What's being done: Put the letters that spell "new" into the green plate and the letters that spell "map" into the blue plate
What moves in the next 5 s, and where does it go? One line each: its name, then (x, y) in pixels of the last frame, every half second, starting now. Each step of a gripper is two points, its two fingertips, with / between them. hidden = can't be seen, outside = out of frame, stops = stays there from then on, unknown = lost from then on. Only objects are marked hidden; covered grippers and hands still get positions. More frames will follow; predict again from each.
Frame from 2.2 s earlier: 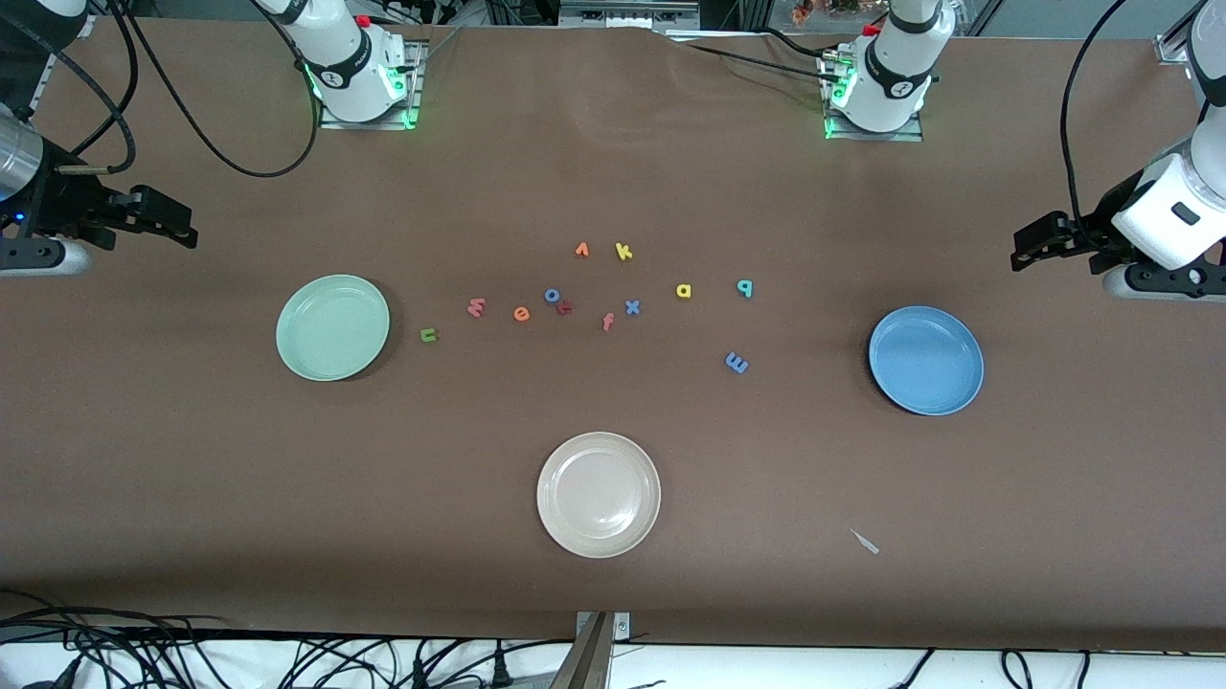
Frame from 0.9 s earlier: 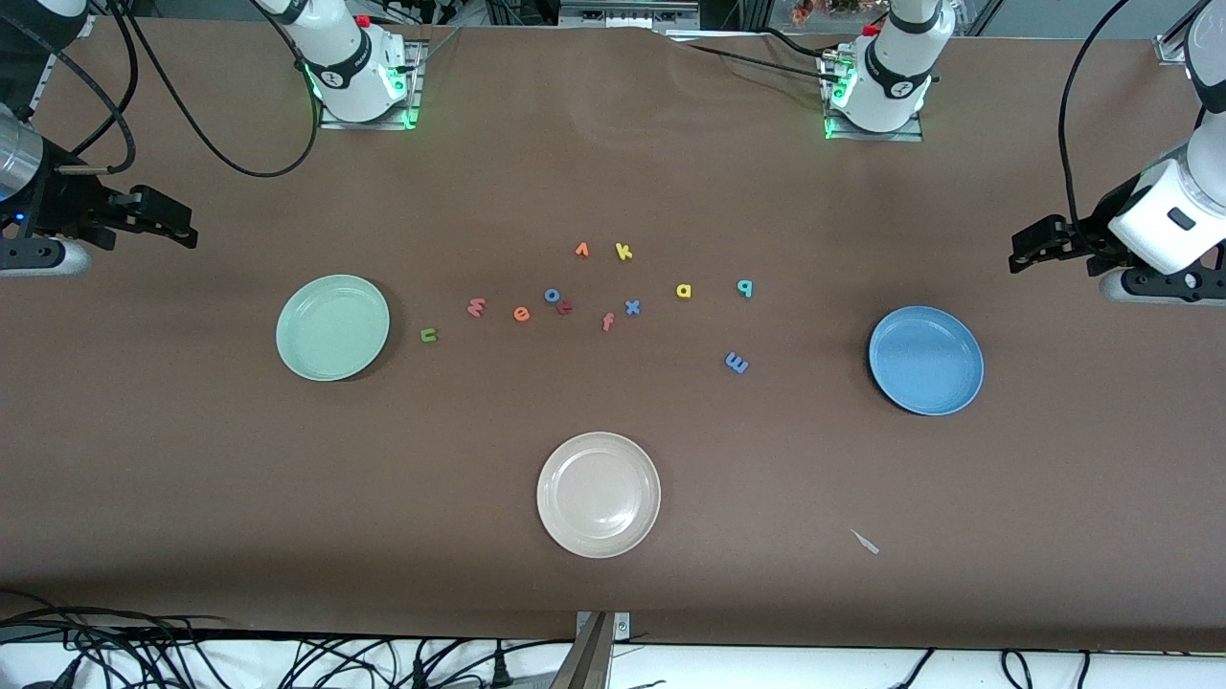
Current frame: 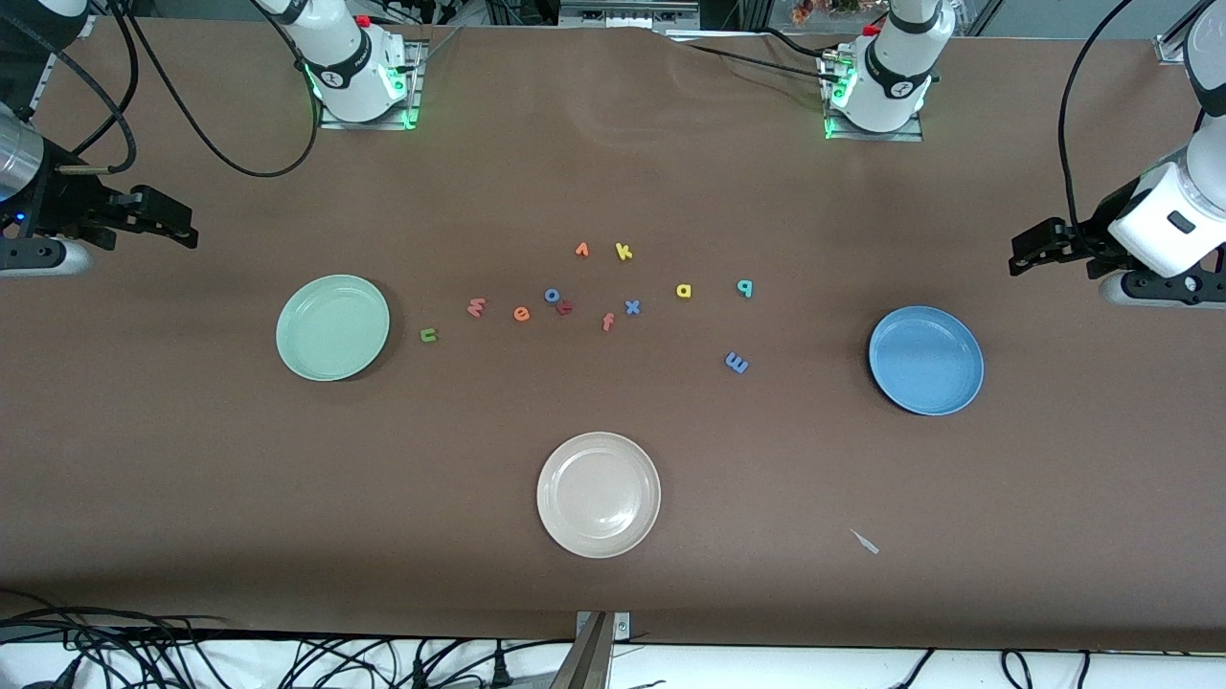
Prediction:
robot's left gripper: (1013, 268)/(1085, 272) (1026, 272)/(1098, 274) (994, 290)/(1062, 293) (892, 306)/(952, 316) (803, 328)/(859, 332) (736, 351)/(785, 338) (711, 358)/(750, 332) (717, 362)/(746, 332) (720, 362)/(740, 337) (723, 359)/(732, 349) (733, 358)/(742, 347)

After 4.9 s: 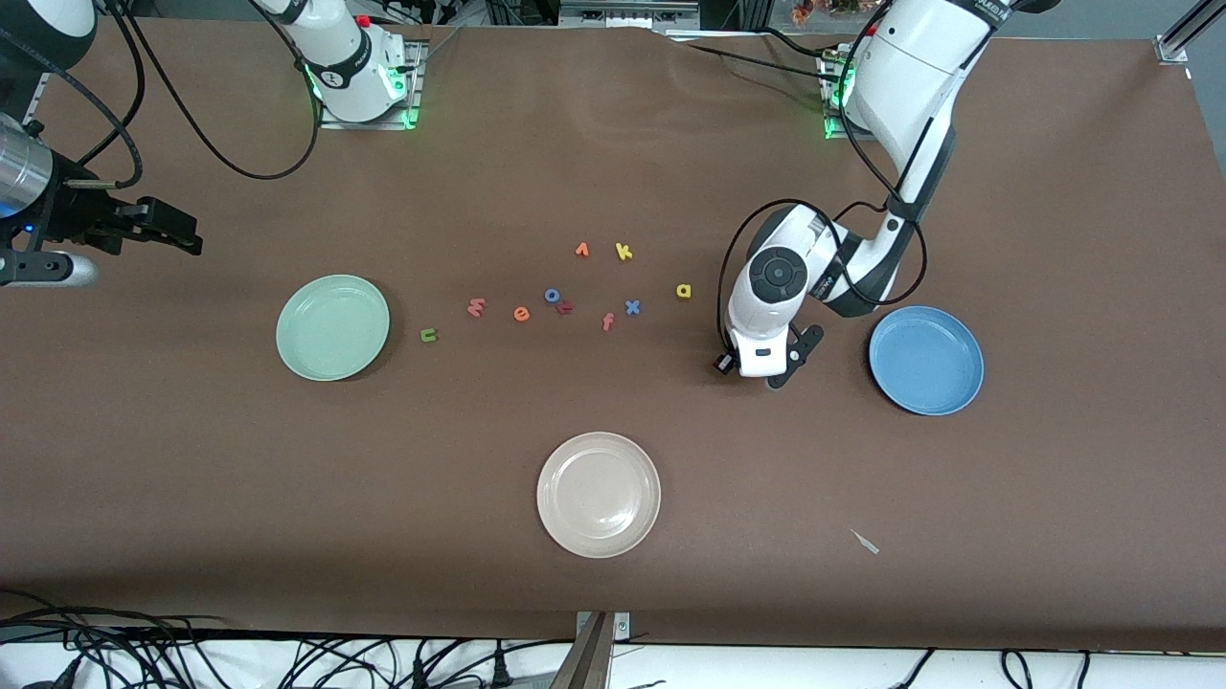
robot's left gripper: (729, 359)/(738, 349) (766, 345)/(779, 338) (818, 330)/(833, 327) (882, 325)/(898, 327) (910, 324)/(935, 331) (865, 331)/(915, 337) (786, 315)/(834, 308) (727, 288)/(774, 280) (730, 286)/(762, 281) (739, 288)/(753, 286) (778, 299)/(793, 298)
robot's right gripper: (124, 248)/(197, 248) (179, 270)/(249, 267) (273, 306)/(335, 305) (322, 341)/(380, 338) (372, 358)/(427, 350) (387, 369)/(438, 352) (391, 367)/(439, 348) (394, 357)/(440, 339) (396, 355)/(442, 337) stops

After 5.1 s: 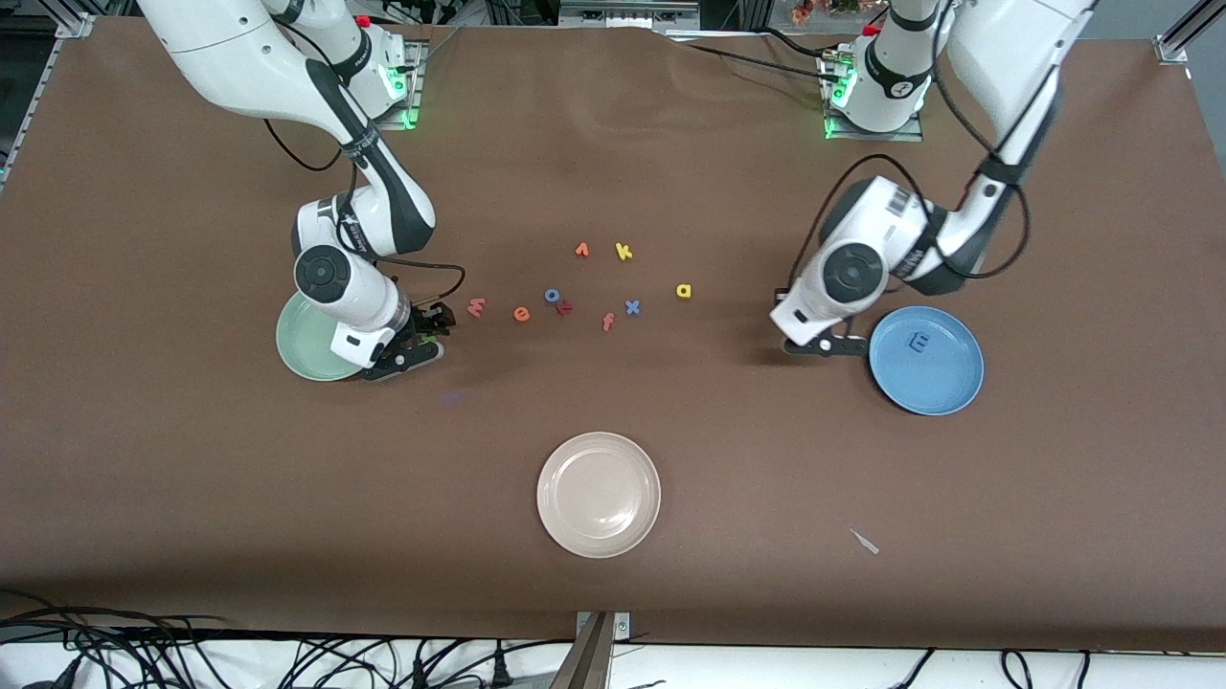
green letter n: (429, 335) (429, 335) hidden hidden hidden hidden hidden hidden hidden (335, 300) hidden
robot's left gripper: (799, 302)/(815, 302) (877, 326)/(893, 330) (905, 335)/(925, 345) (848, 334)/(898, 345) (758, 310)/(809, 310) (699, 293)/(748, 289) (667, 281)/(713, 276) (667, 280)/(705, 277) (669, 287)/(698, 284) (674, 291)/(687, 290) (716, 299)/(731, 298)
robot's right gripper: (403, 347)/(444, 332) (406, 346)/(442, 334) (418, 342)/(448, 333) (423, 341)/(446, 334) (427, 340)/(441, 336) (384, 341)/(399, 336) (308, 336)/(323, 330) (315, 316)/(329, 311) (322, 308)/(338, 303) (317, 317)/(348, 306) (380, 313)/(411, 306)

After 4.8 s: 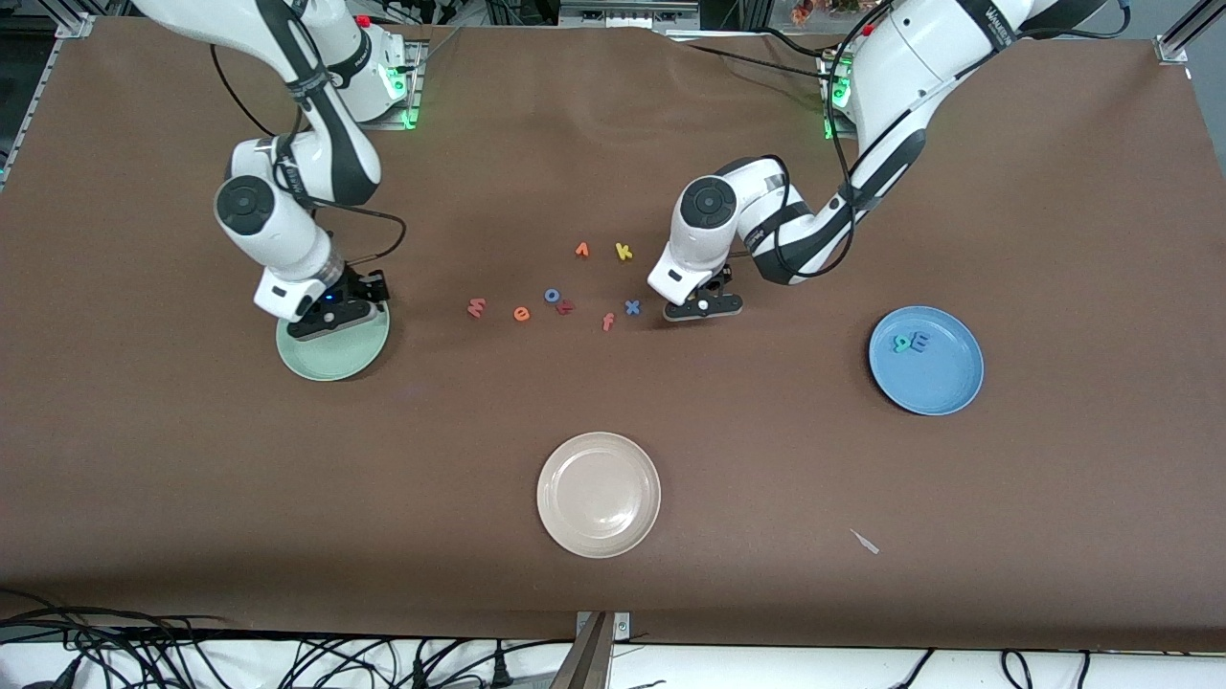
red letter w: (477, 306) (477, 306) (477, 306) (477, 306) (477, 306) (477, 306) (450, 315) (348, 322) (345, 327) (352, 329) hidden
robot's left gripper: (682, 293)/(696, 291) (773, 307)/(788, 307) (864, 319)/(879, 323) (917, 322)/(935, 332) (936, 325)/(988, 348) (976, 326)/(1031, 344) (1005, 335)/(1064, 344) (1014, 283)/(1085, 295) (1023, 248)/(1098, 261) (1025, 243)/(1100, 255) (1039, 244)/(1116, 256)
robot's right gripper: (349, 319)/(380, 309) (410, 307)/(442, 303) (439, 306)/(469, 309) (451, 305)/(481, 310) (457, 306)/(486, 310) (467, 310)/(481, 312) (446, 310)/(461, 312) (327, 327)/(344, 325) (329, 324)/(345, 322) (337, 323)/(363, 319) (386, 316)/(415, 314)

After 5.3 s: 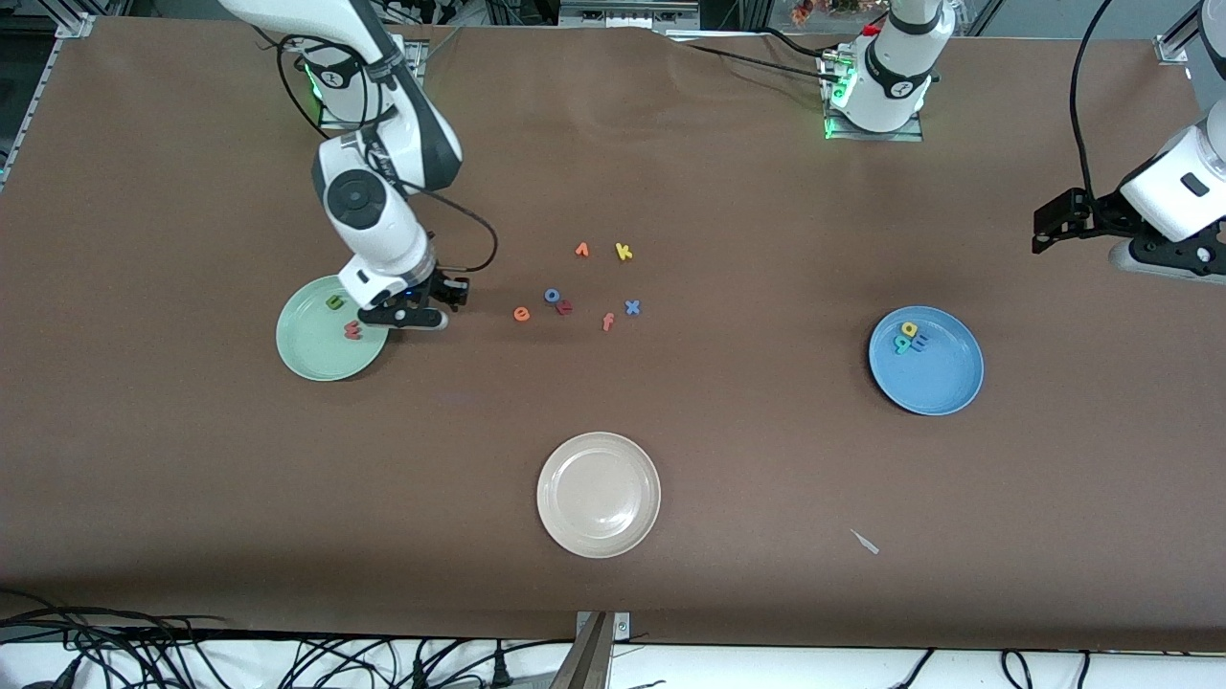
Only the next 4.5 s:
orange letter e: (521, 314) (521, 314) (521, 314) (521, 314) hidden hidden hidden hidden hidden (326, 339)
robot's right gripper: (427, 306)/(455, 308) (492, 300)/(522, 306) (504, 306)/(535, 314) (510, 309)/(538, 316) (520, 312)/(534, 316) (520, 313)/(534, 316) (484, 320)/(499, 323) (395, 329)/(413, 328) (303, 327)/(321, 323) (297, 326)/(321, 321)

